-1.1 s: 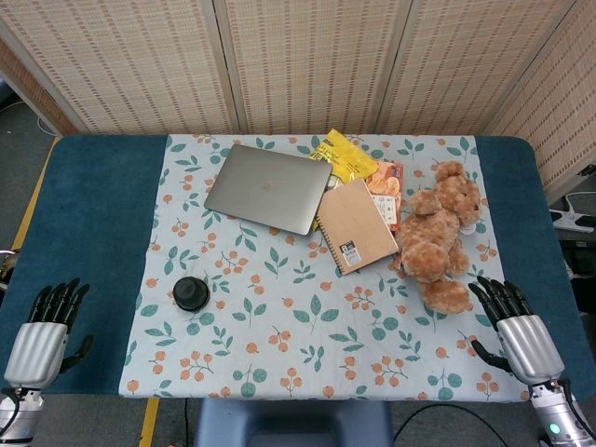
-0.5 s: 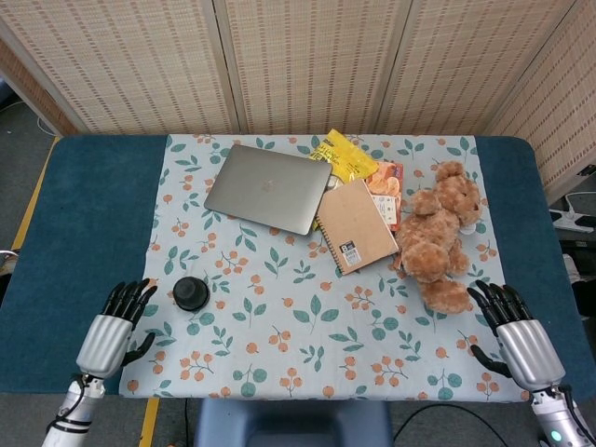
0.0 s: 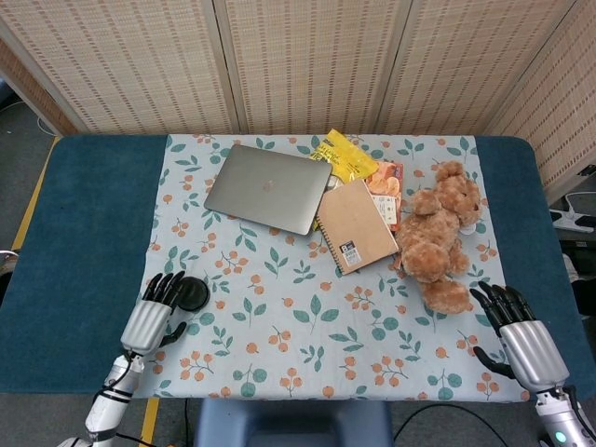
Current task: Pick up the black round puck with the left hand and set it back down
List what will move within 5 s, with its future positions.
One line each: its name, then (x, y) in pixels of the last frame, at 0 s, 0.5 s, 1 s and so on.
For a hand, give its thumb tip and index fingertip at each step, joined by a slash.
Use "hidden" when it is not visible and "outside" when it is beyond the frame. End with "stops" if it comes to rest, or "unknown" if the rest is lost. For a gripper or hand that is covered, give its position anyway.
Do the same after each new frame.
black round dice cup lid: (190, 293) (190, 293) (190, 293) (190, 288) (187, 282) (179, 267) (166, 253) (163, 249) (173, 272) (150, 266) (171, 276)
black round dice cup base: (192, 294) (192, 294) (192, 294) (191, 290) (190, 284) (185, 271) (171, 253) (166, 248) (180, 278) (153, 268) (174, 278)
left hand: (184, 323)/(183, 281) (191, 318)/(197, 275) (193, 314)/(201, 271) (189, 306)/(196, 260) (186, 302)/(190, 259) (184, 289)/(177, 246) (174, 268)/(159, 243) (180, 269)/(162, 245) (176, 291)/(182, 249) (149, 286)/(159, 243) (172, 295)/(181, 250)
right hand: (475, 348)/(470, 290) (478, 346)/(474, 287) (479, 346)/(476, 287) (477, 347)/(473, 288) (475, 349)/(470, 290) (470, 351)/(464, 293) (468, 352)/(459, 295) (467, 354)/(459, 297) (464, 357)/(455, 299) (463, 359)/(454, 301) (462, 362)/(452, 305)

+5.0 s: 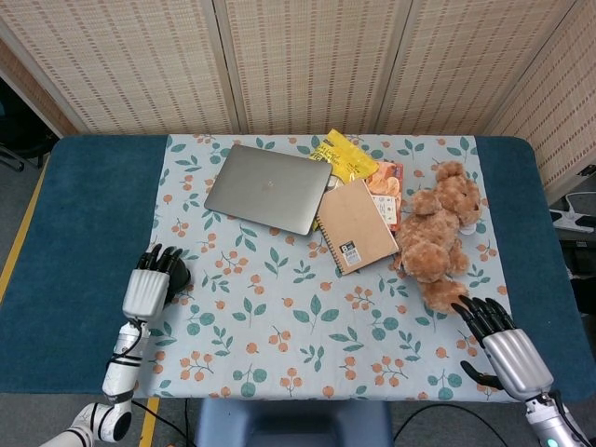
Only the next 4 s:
black round dice cup lid: (171, 276) (178, 282) (183, 289) (183, 291) (183, 291) (178, 285) (173, 276) (154, 285) (151, 281)
black round dice cup base: (174, 278) (180, 285) (186, 291) stops
left hand: (172, 295)/(181, 250) (181, 304)/(192, 259) (190, 315)/(201, 269) (182, 310)/(193, 264) (178, 308)/(188, 273) (175, 302)/(182, 267) (170, 292)/(174, 256) (153, 300)/(158, 266) (150, 296)/(159, 249)
right hand: (462, 362)/(452, 305) (459, 366)/(448, 309) (456, 372)/(443, 315) stops

